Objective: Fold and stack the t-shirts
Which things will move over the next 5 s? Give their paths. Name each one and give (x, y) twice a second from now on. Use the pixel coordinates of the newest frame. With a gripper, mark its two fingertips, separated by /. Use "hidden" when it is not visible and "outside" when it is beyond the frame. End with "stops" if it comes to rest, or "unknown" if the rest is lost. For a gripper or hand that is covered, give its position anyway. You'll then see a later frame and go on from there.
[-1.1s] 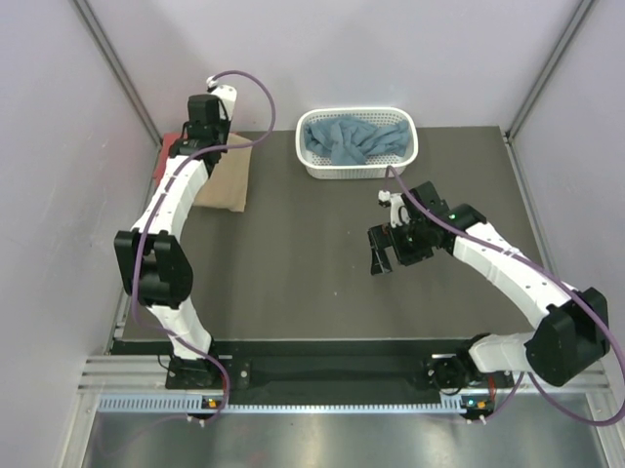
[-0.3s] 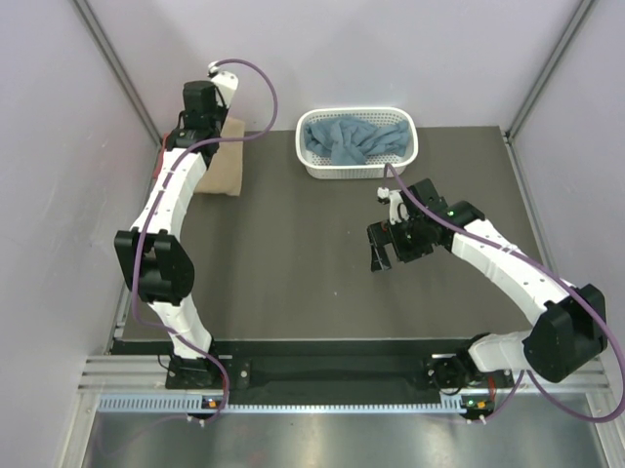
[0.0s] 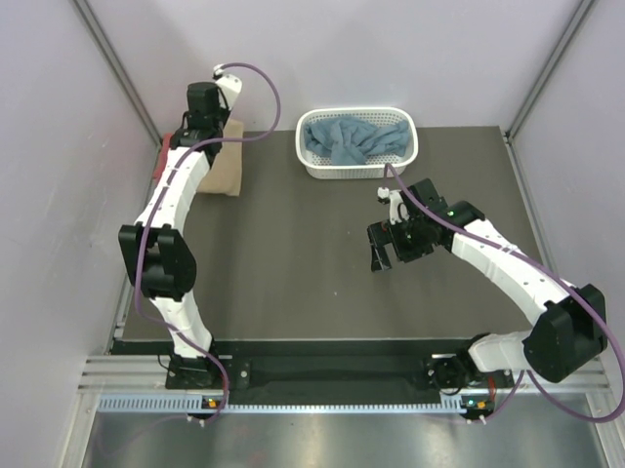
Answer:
robot's left gripper: (204, 121)/(204, 121) (200, 117)/(200, 117) (197, 113)/(197, 113) (188, 116)/(188, 116) (191, 122)/(191, 122) (198, 120)/(198, 120) (204, 114)/(204, 114) (196, 122)/(196, 122) (184, 123)/(184, 123) (181, 128)/(181, 128) (179, 132)/(180, 133)

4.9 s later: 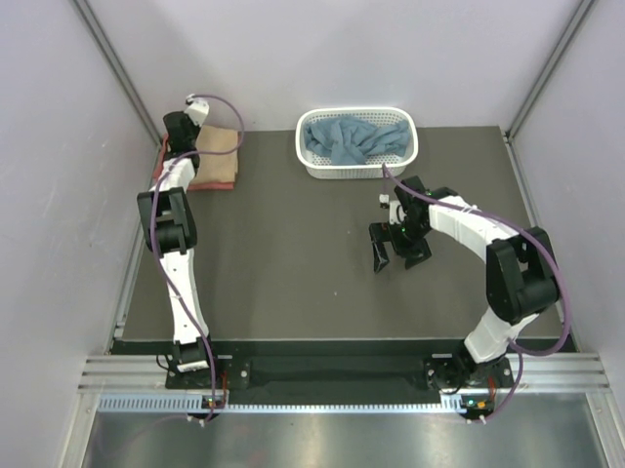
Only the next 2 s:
robot's left gripper: (179, 131)/(179, 131) (155, 123)/(183, 127) (178, 103)/(210, 100) (196, 143)/(228, 132) (258, 253)/(279, 250)
robot's right gripper: (377, 271)/(406, 267) (377, 269)/(406, 266) (374, 263)/(403, 262) (376, 271)/(401, 274) (379, 279)/(395, 285)

